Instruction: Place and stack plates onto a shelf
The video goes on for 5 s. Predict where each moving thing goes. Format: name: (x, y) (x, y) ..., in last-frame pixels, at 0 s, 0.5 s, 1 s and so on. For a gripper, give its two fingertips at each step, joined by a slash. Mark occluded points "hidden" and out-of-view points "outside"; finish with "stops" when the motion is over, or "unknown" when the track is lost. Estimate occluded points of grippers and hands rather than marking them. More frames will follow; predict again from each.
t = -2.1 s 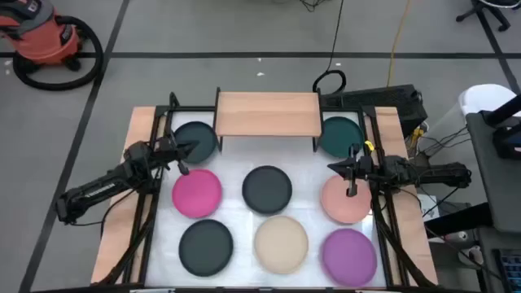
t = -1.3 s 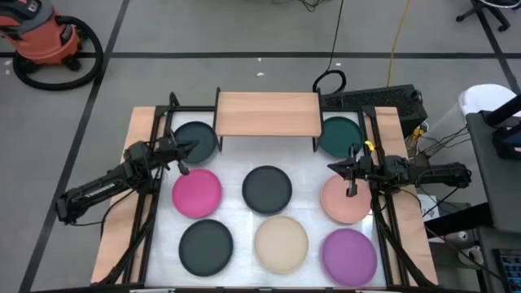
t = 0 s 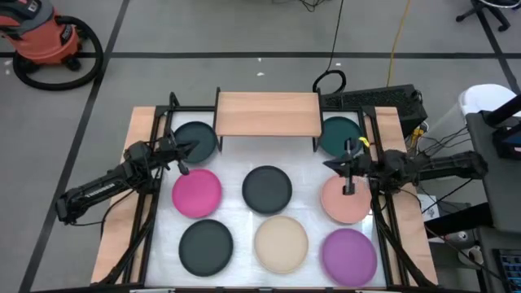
dark gray plate: (267, 190) (267, 190) (267, 190) (271, 191) (277, 194) (283, 197) (287, 196) (290, 191) (291, 192) (291, 192) (296, 182)
robot's right gripper: (323, 162)/(323, 162) (298, 171)/(298, 168) (294, 182)/(296, 173) (285, 179)/(288, 172) (287, 178)/(290, 173) (288, 177)/(289, 177) (283, 173)/(283, 173) (287, 200)/(287, 200) (298, 210)/(298, 202) (301, 214)/(300, 204) (301, 206)/(301, 206)

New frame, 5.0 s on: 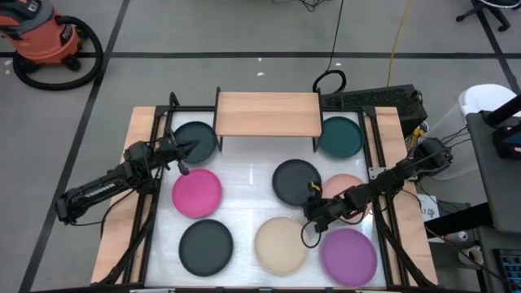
dark gray plate: (296, 182) (284, 175) (294, 114) (287, 103) (293, 109) stops
robot's left gripper: (200, 141)/(200, 142) (200, 141)/(200, 142) (200, 141)/(200, 142) (200, 141)/(200, 142) (200, 141)/(200, 142) (200, 141)/(200, 142) (200, 141)/(200, 142) (200, 141)/(200, 142) (195, 136)/(195, 137) (181, 125)/(182, 126) (169, 119)/(169, 119)
robot's right gripper: (301, 206)/(301, 206) (289, 201)/(289, 201) (289, 142)/(289, 142) (282, 127)/(282, 127) (282, 129)/(282, 127) (280, 130)/(281, 126) (282, 162)/(282, 158) (287, 175)/(287, 170) (290, 174)/(290, 169) (292, 155)/(293, 151) (301, 128)/(303, 124)

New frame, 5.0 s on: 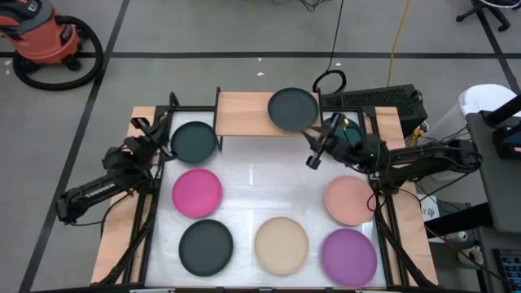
robot's left gripper: (169, 119)/(169, 119) (172, 117)/(173, 118) (152, 114)/(153, 114) (180, 121)/(180, 122) (189, 124)/(189, 125) (198, 145)/(199, 145) (203, 146)/(204, 147) (203, 153)/(208, 160) (202, 155)/(207, 162) (200, 153)/(205, 160) (199, 155)/(202, 159)
robot's right gripper: (301, 128)/(303, 124) (310, 106)/(313, 103) (322, 88)/(325, 86) (300, 115)/(302, 111) (300, 115)/(303, 111) (298, 129)/(299, 125) (294, 149)/(294, 145) (293, 150)/(294, 146) (294, 149)/(295, 144) stops

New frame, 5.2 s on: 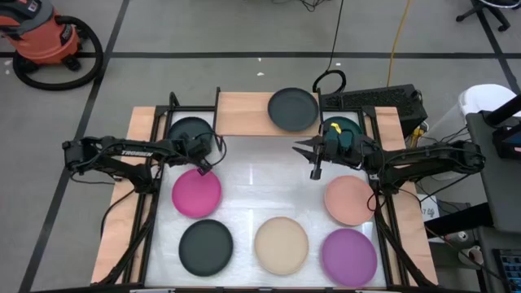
dark blue plate: (190, 137) (188, 122) (213, 93) (259, 86) (290, 104) (293, 108) stops
robot's left gripper: (201, 153)/(201, 154) (195, 134)/(195, 135) (221, 105)/(221, 106) (268, 108)/(268, 109) (282, 122)/(281, 124) (285, 117)/(283, 127) (266, 99)/(268, 114) (228, 119)/(232, 133) (224, 144)/(228, 157) (225, 152)/(228, 164) (226, 154)/(228, 166)
robot's right gripper: (293, 146)/(293, 142) (294, 148)/(295, 144) (297, 152)/(297, 147) (305, 149)/(306, 144) (319, 158)/(319, 153) (317, 159)/(316, 154) (315, 161)/(314, 156) (308, 152)/(308, 148) (309, 162)/(309, 158) (318, 159)/(320, 155) (329, 156)/(331, 153)

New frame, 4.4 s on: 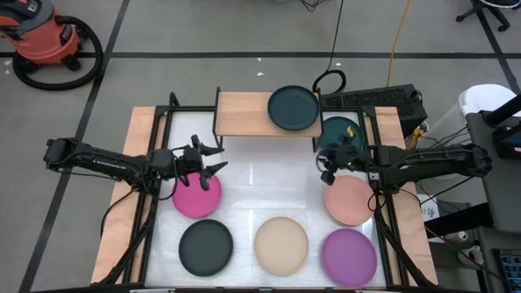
teal green plate: (340, 137) (343, 137) (346, 138) (349, 138) (334, 115) (319, 91) (307, 98) (294, 104) stops
robot's left gripper: (225, 150)/(228, 163) (226, 154)/(228, 166) (226, 154)/(228, 166) (226, 154)/(228, 166) (226, 154)/(228, 166) (226, 153)/(228, 166) (226, 154)/(228, 167) (226, 155)/(228, 168) (226, 156)/(228, 168) (221, 190)/(220, 202) (218, 215)/(216, 225)
robot's right gripper: (316, 158)/(318, 155) (327, 156)/(329, 154) (335, 157)/(337, 155) (332, 152)/(332, 152) (335, 125)/(335, 125) (308, 108)/(308, 108) (275, 114)/(275, 114) (279, 119)/(280, 118) (277, 128)/(281, 120) (290, 139)/(294, 128) (294, 144)/(298, 134)

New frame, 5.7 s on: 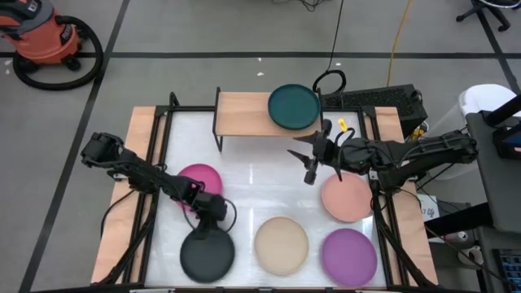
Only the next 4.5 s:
dark gray-green plate: (208, 254) (229, 231) (263, 172) (282, 126) (293, 110) (293, 106) stops
robot's left gripper: (217, 228)/(217, 229) (233, 214)/(233, 214) (255, 144)/(255, 145) (265, 93)/(265, 94) (276, 92)/(276, 93) (272, 82)/(275, 85) (265, 82)/(266, 88) (226, 108)/(227, 115) (221, 147)/(220, 154) (222, 148)/(221, 155)
robot's right gripper: (288, 150)/(292, 139) (288, 149)/(292, 138) (308, 152)/(310, 140) (330, 147)/(332, 134) (327, 150)/(329, 137) (326, 151)/(328, 138) (323, 155)/(325, 143) (313, 176)/(314, 166) (312, 183)/(314, 174) (324, 187)/(327, 179)

